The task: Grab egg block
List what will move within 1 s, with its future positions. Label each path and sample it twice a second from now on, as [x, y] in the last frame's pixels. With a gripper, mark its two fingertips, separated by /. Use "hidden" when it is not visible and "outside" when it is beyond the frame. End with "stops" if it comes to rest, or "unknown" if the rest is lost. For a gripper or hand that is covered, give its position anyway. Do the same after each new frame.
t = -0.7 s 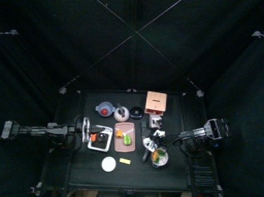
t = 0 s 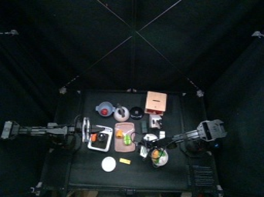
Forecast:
right gripper: [137, 153]/[140, 142] [127, 163]/[130, 152] [126, 165]/[127, 155]

